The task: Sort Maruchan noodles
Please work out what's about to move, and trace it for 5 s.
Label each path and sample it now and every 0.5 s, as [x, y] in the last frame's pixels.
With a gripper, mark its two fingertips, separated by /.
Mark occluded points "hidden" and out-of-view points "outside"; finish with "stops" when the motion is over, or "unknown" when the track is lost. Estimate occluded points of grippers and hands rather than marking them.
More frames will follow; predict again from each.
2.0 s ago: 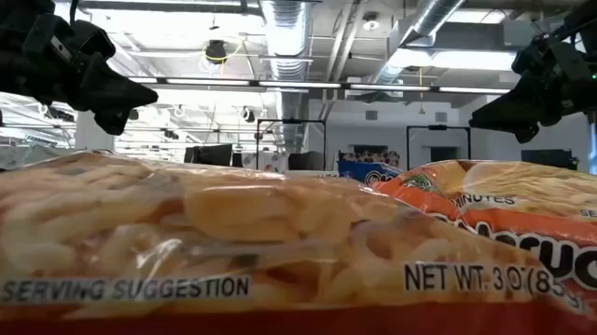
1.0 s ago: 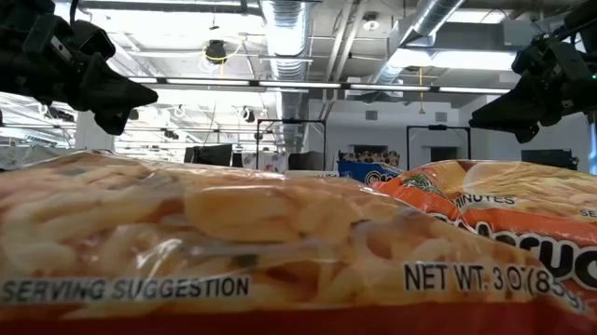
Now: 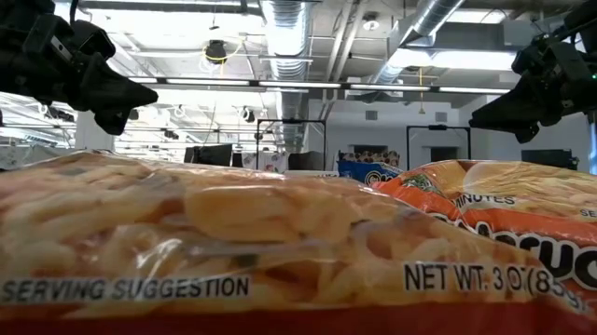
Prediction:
robot's left gripper: [156, 100]/[156, 100] [157, 100]/[157, 100] [164, 89]/[164, 89] [165, 93]/[165, 93] [166, 96]/[166, 95] [166, 95]/[166, 95] [166, 95]/[166, 95] [165, 93]/[165, 93] [165, 93]/[165, 93] [165, 93]/[165, 93] [163, 102]/[163, 102]
robot's right gripper: [472, 119]/[469, 127] [472, 119]/[469, 127] [472, 119]/[469, 127] [472, 119]/[469, 127] [465, 46]/[461, 59] outside [466, 16]/[465, 28] [516, 64]/[514, 77] [521, 88]/[514, 99] [517, 122]/[504, 132] [536, 163]/[522, 171]

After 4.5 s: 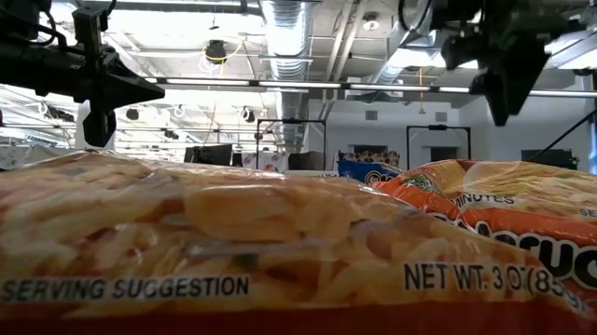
red Maruchan noodle packet: hidden hidden hidden hidden hidden hidden hidden [480, 148] [422, 112] [403, 143] [403, 162]
robot's right gripper: [517, 122]/[504, 132] [536, 163]/[522, 171] [539, 174]/[525, 181] [547, 193]/[533, 197] [560, 207]/[548, 210] [553, 206]/[553, 206] [525, 168]/[525, 168] [495, 122]/[495, 122] [425, 86]/[425, 86] [402, 127]/[402, 127] [402, 145]/[402, 145]

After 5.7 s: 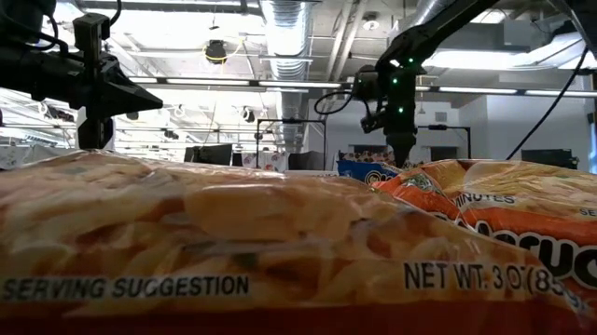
robot's left gripper: [162, 104]/[162, 104] [162, 104]/[162, 103] [162, 104]/[162, 103] [165, 91]/[165, 88] [164, 43]/[160, 22] [150, 29]/[148, 4] [108, 97]/[114, 79] [85, 142]/[97, 132] [97, 175]/[110, 169] [89, 200]/[102, 194] [88, 202]/[91, 200]
robot's right gripper: [398, 168]/[398, 168] [394, 169]/[393, 167] [399, 162]/[399, 156] [377, 110]/[380, 106] [368, 72]/[373, 69] [368, 32]/[374, 32] [374, 26]/[379, 27] [373, 23]/[377, 25] stops

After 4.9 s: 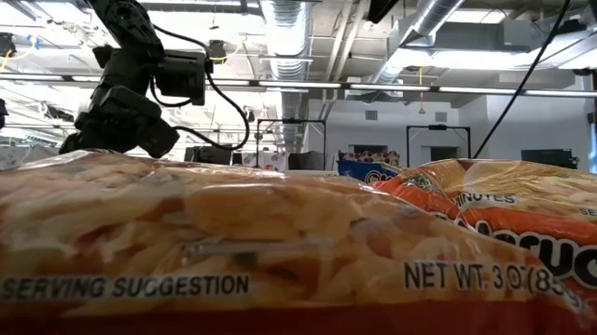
robot's left gripper: [87, 202]/[92, 199] [93, 194]/[93, 194] [106, 150]/[106, 150] [92, 114]/[92, 114] [41, 119]/[41, 119] [21, 127]/[21, 127] [12, 135]/[14, 129] [0, 136]/[9, 123] outside/[4, 129] [1, 148]/[6, 136] [11, 163]/[18, 156]
robot's right gripper: [371, 22]/[376, 24] [370, 22]/[375, 24] [368, 21]/[373, 23] [346, 10]/[352, 19] [299, 14]/[302, 32] [270, 59]/[275, 78] [256, 47]/[261, 70] [212, 41]/[216, 70] [137, 51]/[150, 85] [105, 92]/[128, 125] [108, 156]/[138, 180]

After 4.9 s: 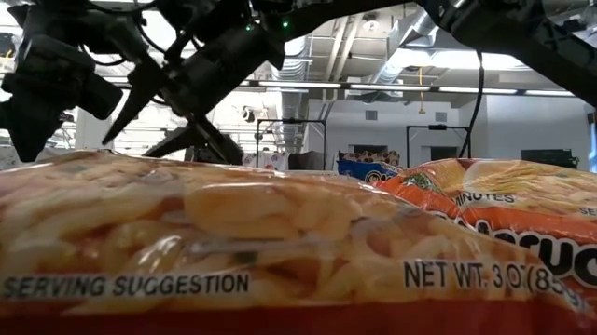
blue Maruchan noodle packet: hidden hidden hidden hidden hidden hidden hidden [97, 184] [97, 128] [136, 101] [201, 92]
robot's left gripper: [10, 160]/[17, 152] [11, 179]/[20, 177] [18, 195]/[29, 194] [26, 205]/[35, 203] [25, 204]/[33, 201] [26, 206]/[35, 203] [15, 197]/[21, 193] [25, 140]/[28, 134] [48, 106]/[50, 98] [68, 99]/[69, 90] [126, 70]/[128, 58]
robot's right gripper: [104, 142]/[133, 167] [108, 162]/[136, 185] [118, 175]/[147, 196] [104, 186]/[133, 209] [73, 166]/[102, 194] [78, 185]/[96, 202] [81, 191]/[81, 191] [102, 145]/[102, 145] [100, 102]/[100, 102] [158, 54]/[158, 54] [217, 65]/[217, 65]

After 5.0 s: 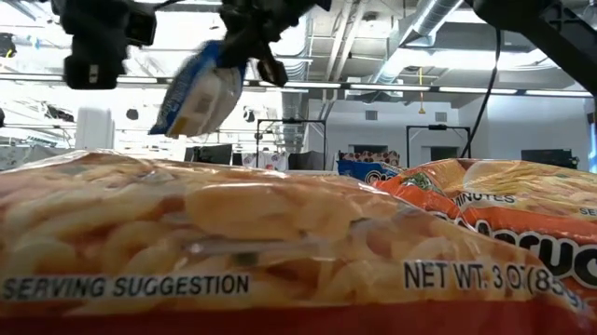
blue Maruchan noodle packet: [201, 92] [250, 105] [300, 117] [314, 131] [312, 150] [307, 164] [308, 167] hidden hidden hidden hidden
robot's left gripper: [126, 70]/[128, 58] [190, 60]/[193, 50] [193, 72]/[196, 64] [191, 80]/[196, 73] stops
robot's right gripper: [217, 65]/[217, 65] [255, 89]/[256, 89] [316, 97]/[316, 97] [333, 113]/[332, 113] [325, 142]/[325, 142] [321, 156]/[321, 156] [321, 161]/[321, 160] [323, 160]/[323, 159] [302, 148]/[301, 147] [295, 150]/[293, 149] [289, 138]/[289, 139]

